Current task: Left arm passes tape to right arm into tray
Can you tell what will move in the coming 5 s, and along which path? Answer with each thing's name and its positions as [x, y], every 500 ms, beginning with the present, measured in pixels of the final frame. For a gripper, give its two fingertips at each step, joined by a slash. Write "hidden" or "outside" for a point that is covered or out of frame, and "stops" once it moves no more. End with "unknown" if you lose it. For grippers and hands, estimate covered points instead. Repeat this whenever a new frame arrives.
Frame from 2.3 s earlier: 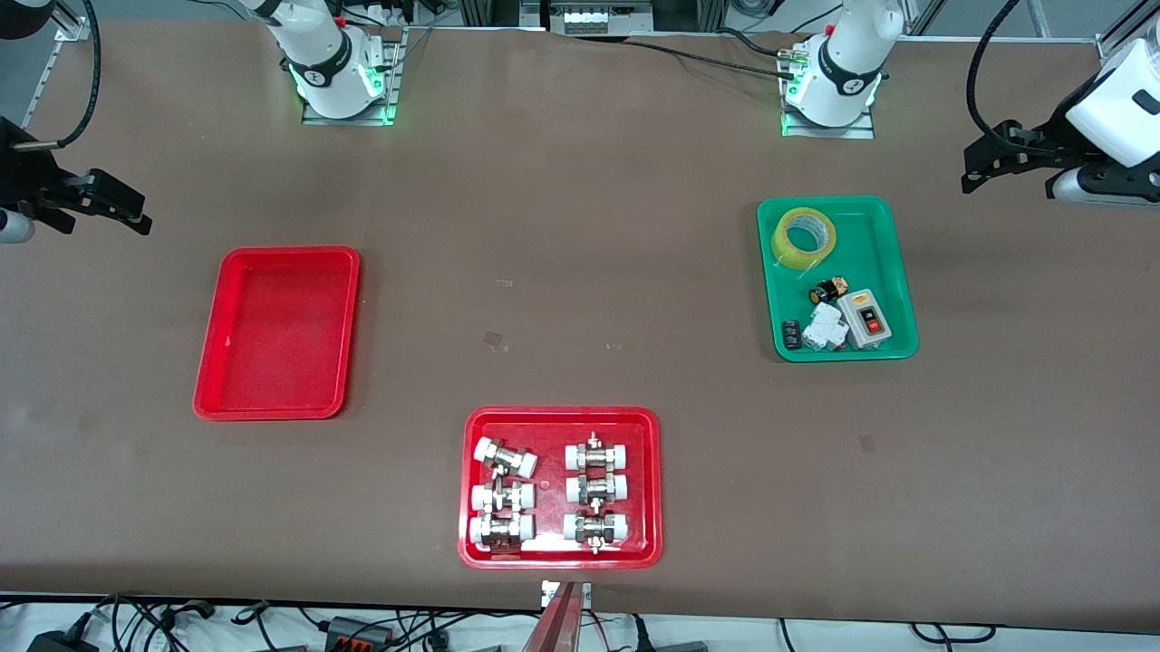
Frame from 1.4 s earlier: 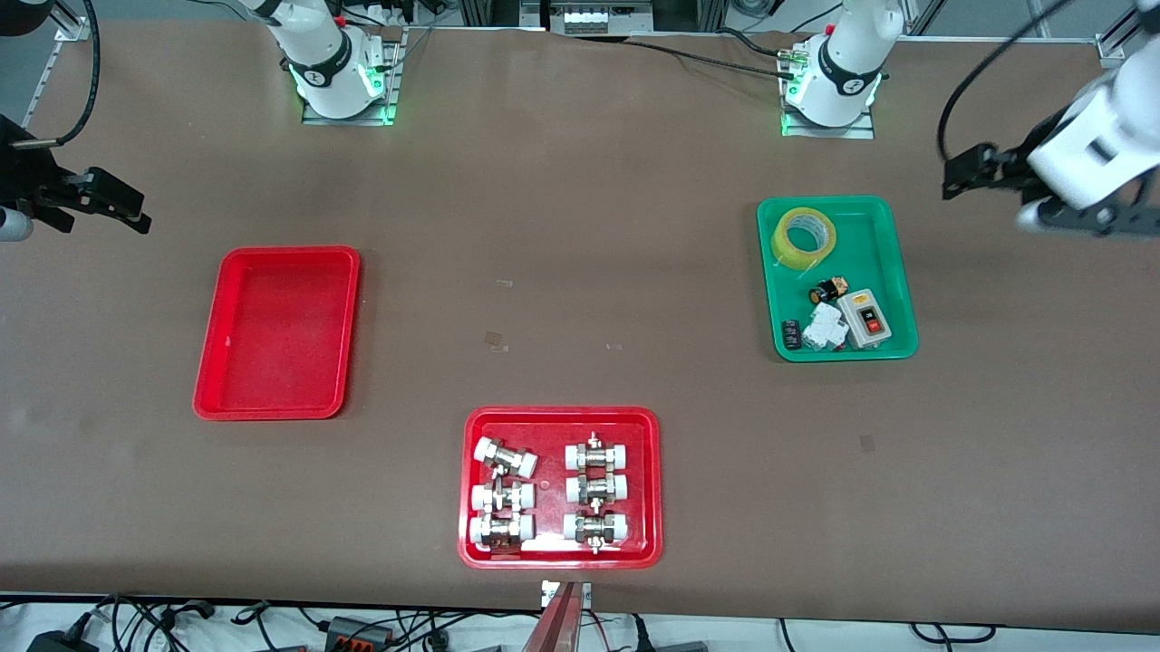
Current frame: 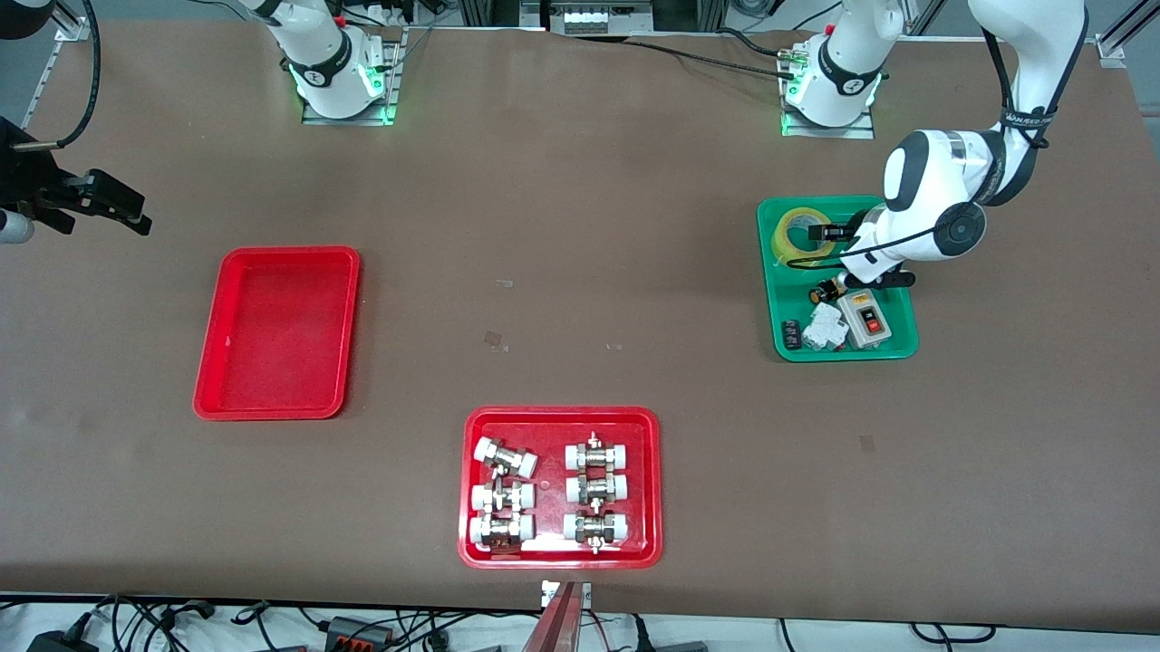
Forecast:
yellow tape roll: [803, 237] [803, 237] [806, 249] [715, 223] [616, 195] [543, 189] [532, 211] [536, 213] stops
robot's left gripper: [814, 234]/[855, 232] [824, 232]/[834, 231] [828, 242]/[837, 242] [795, 243]/[806, 243] [646, 186]/[657, 187] [564, 170]/[576, 173] [561, 204]/[572, 205] [565, 205]/[576, 207] stops
robot's right gripper: [73, 228]/[144, 229] [74, 228]/[144, 229] [74, 228]/[144, 229] [77, 226]/[148, 227] [125, 227]/[193, 223] [224, 241]/[281, 228] [394, 230]/[435, 195] [472, 245]/[514, 211] [478, 241]/[519, 207] [495, 232]/[537, 196] [511, 226]/[536, 206]

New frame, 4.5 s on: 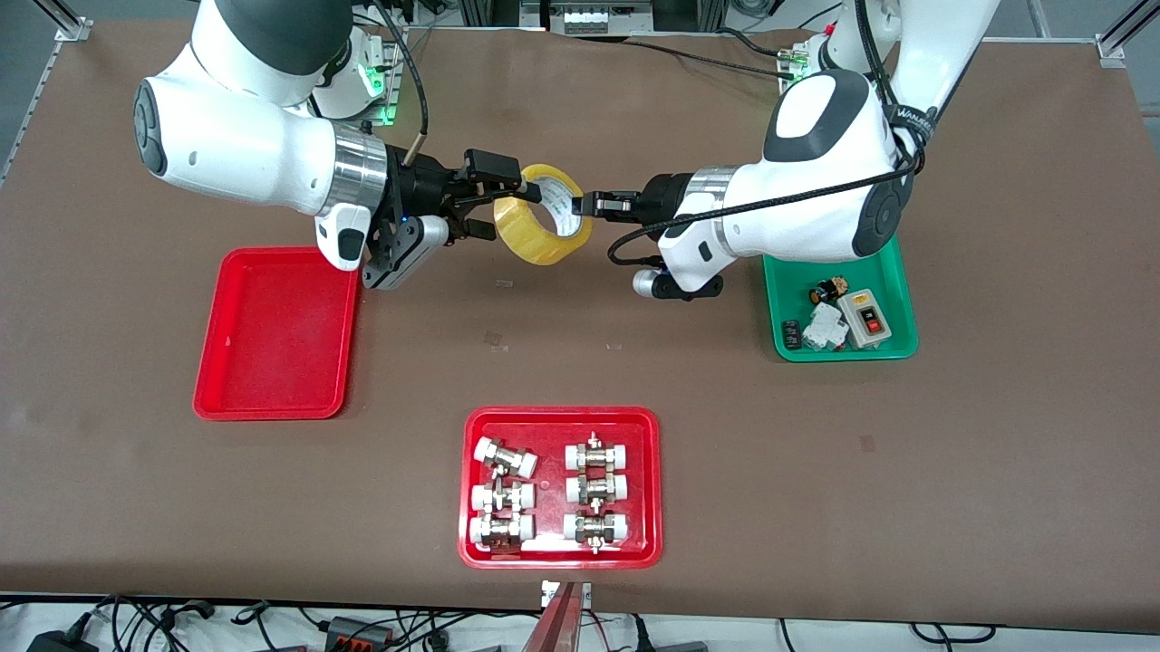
yellow tape roll: [542, 214] [544, 214] [542, 218] [486, 261] [352, 322] [268, 329] [274, 326] stops
robot's left gripper: [573, 206]/[584, 207] [574, 205]/[585, 206] [580, 201]/[599, 203] [671, 214]/[719, 216] [767, 254]/[824, 264] [910, 246]/[975, 268] [984, 213]/[1061, 227] [956, 190]/[1033, 199] [976, 199]/[1052, 204] stops
robot's right gripper: [495, 231]/[538, 196] [512, 226]/[536, 206] [514, 226]/[538, 207] [475, 262]/[498, 247] [298, 335]/[311, 339] [247, 327]/[251, 327] [263, 327]/[268, 325] [263, 334]/[277, 329] [200, 335]/[238, 326] [93, 294]/[153, 293] [36, 297]/[107, 296]

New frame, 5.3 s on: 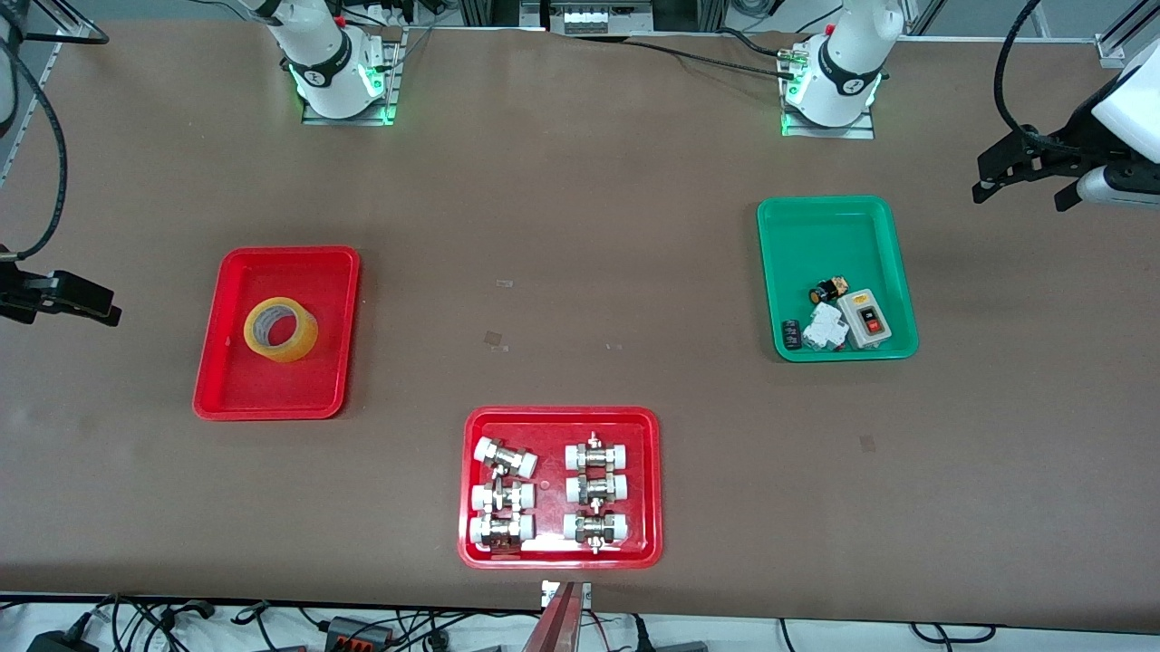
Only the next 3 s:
robot's right gripper: [36, 315]/[114, 318] [20, 295]/[98, 302] [46, 259]/[120, 264] [52, 243]/[126, 248] stops

